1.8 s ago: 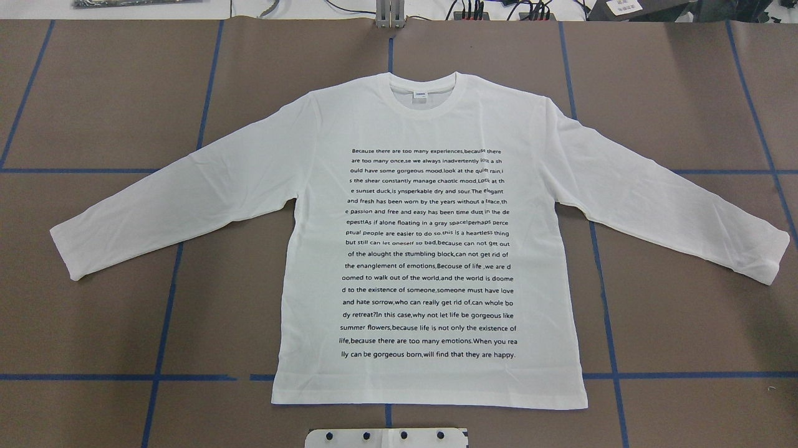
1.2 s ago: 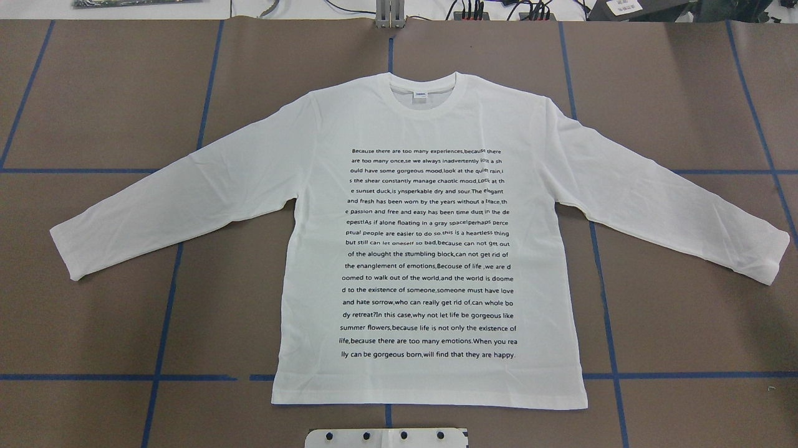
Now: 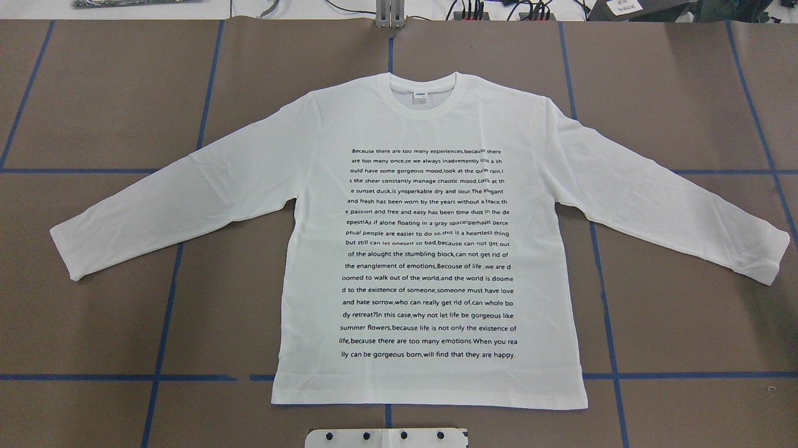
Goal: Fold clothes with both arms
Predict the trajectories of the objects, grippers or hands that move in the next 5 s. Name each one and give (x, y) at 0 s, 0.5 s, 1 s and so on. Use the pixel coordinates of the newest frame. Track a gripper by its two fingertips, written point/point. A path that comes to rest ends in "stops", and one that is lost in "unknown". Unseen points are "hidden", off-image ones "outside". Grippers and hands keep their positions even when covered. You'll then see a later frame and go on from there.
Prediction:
robot's right gripper: outside (793, 214)/outside (784, 231)/outside (778, 239)/outside (774, 236)/outside (772, 236)/outside (773, 239)/outside (774, 241)/(797, 242) (775, 242)/(793, 243) (773, 242)/(788, 243) (780, 243)/(780, 243)

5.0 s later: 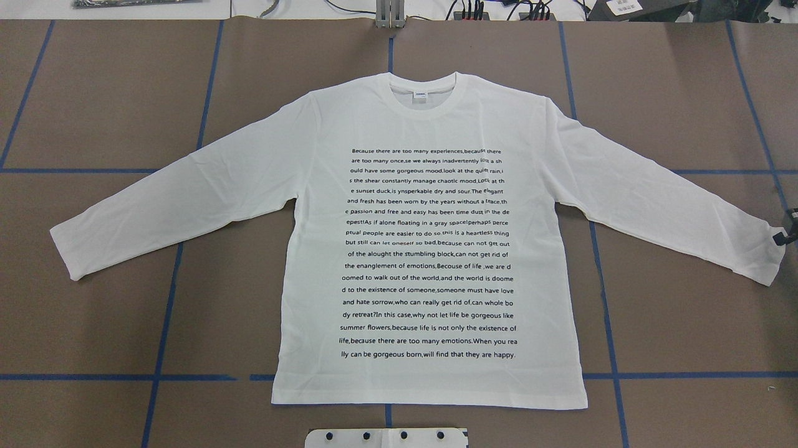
white long-sleeve printed shirt: (423, 235) (423, 235) (413, 235) (401, 235) (396, 237) stops
robot's left gripper: outside outside outside outside outside outside outside outside outside outside outside/(6, 192)
robot's right gripper: (779, 242)/(779, 242) (748, 209)/(749, 209) (643, 156)/(644, 156) (478, 117)/(479, 118) (365, 117)/(366, 118) (330, 118)/(331, 119) (312, 124)/(313, 124) (296, 132)/(296, 132) (287, 131)/(299, 137) (280, 120)/(323, 143) (369, 135)/(410, 159)

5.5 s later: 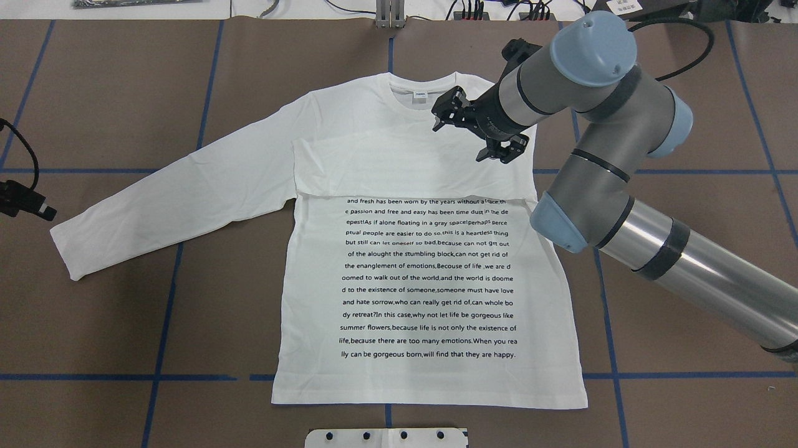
white long-sleeve printed shirt: (393, 240) (393, 240) (393, 240) (393, 240) (393, 240) (393, 240) (393, 240) (396, 241) (401, 241) (405, 241) (411, 243)
robot's left gripper: (18, 212)/(52, 216) (37, 220)/(68, 224) (45, 231)/(75, 234) (43, 232)/(72, 236) (44, 233)/(71, 236) (45, 233)/(72, 236) (47, 234)/(70, 237) (62, 234)/(63, 234) (100, 212)/(100, 212) (206, 164)/(207, 164) (338, 144)/(339, 143)
robot's right gripper: (436, 129)/(476, 156) (457, 122)/(496, 150) (462, 122)/(500, 151) (464, 124)/(502, 152) (464, 124)/(503, 152) (466, 125)/(504, 153) (469, 127)/(507, 155) (469, 127)/(508, 155) (485, 127)/(524, 154) (545, 127)/(585, 150) (597, 134)/(638, 152)

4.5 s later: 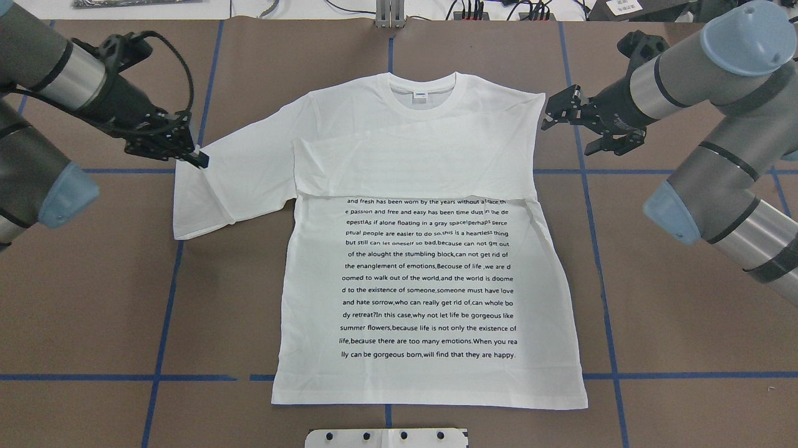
white long-sleeve printed shirt: (405, 241) (411, 243) (416, 245) (421, 246) stops
robot's left gripper: (206, 164)/(207, 164) (338, 144)/(339, 143) (446, 122)/(447, 121) (500, 148)/(501, 147) (519, 170)/(520, 170) (536, 188)/(537, 188) (547, 193)/(548, 192) (547, 194)/(550, 193) (543, 189)/(563, 183) (520, 196)/(556, 184) (433, 211)/(467, 204)
robot's right gripper: (545, 127)/(585, 150) (597, 134)/(638, 152) (617, 136)/(658, 153) (626, 136)/(668, 153) (634, 137)/(676, 153) (638, 139)/(680, 154) (641, 141)/(683, 157) (643, 143)/(685, 159) (644, 145)/(686, 161) (611, 166)/(651, 190) (569, 229)/(608, 258)

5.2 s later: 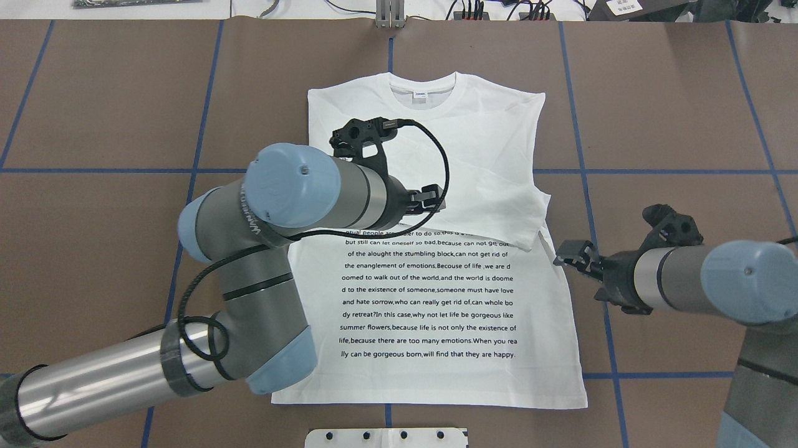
robot's left gripper: (405, 211)/(440, 205) (364, 212)/(400, 208) (360, 215)/(396, 210) (356, 217)/(392, 212) (354, 217)/(390, 212) (354, 217)/(389, 212) (353, 217)/(390, 212) (336, 227)/(372, 221) (300, 324)/(334, 314) (269, 385)/(303, 373) (266, 409)/(300, 396)
robot's right gripper: (559, 258)/(597, 289) (559, 332)/(596, 364) (566, 376)/(604, 407) (568, 383)/(602, 412) (569, 391)/(595, 412) (569, 396)/(593, 416) (577, 402)/(585, 409) (580, 405)/(581, 406) stops

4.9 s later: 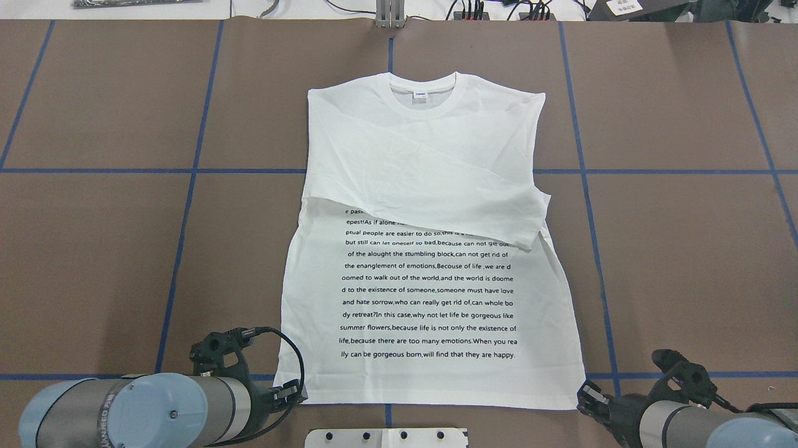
white long-sleeve printed shirt: (426, 249) (428, 249) (428, 249) (428, 250) (429, 250) (430, 251) (431, 253) (431, 254) (429, 241) (426, 204) (425, 186)
robot's left gripper: (267, 408)/(300, 395) (264, 409)/(296, 397) (265, 409)/(294, 398) (266, 409)/(293, 399) (270, 405)/(291, 398) (285, 402)/(285, 402) (292, 406)/(292, 406) (280, 413)/(280, 413) (294, 350)/(295, 350) (301, 240)/(301, 240) (289, 167)/(289, 167)
robot's right gripper: (582, 405)/(583, 406) (587, 405)/(588, 405) (588, 405)/(589, 405) (590, 404)/(591, 405) (593, 404)/(594, 405) (594, 404)/(595, 405) (596, 404)/(597, 405) (600, 400)/(601, 401) (601, 334)/(602, 335) (583, 245)/(584, 246) (565, 162)/(566, 163)

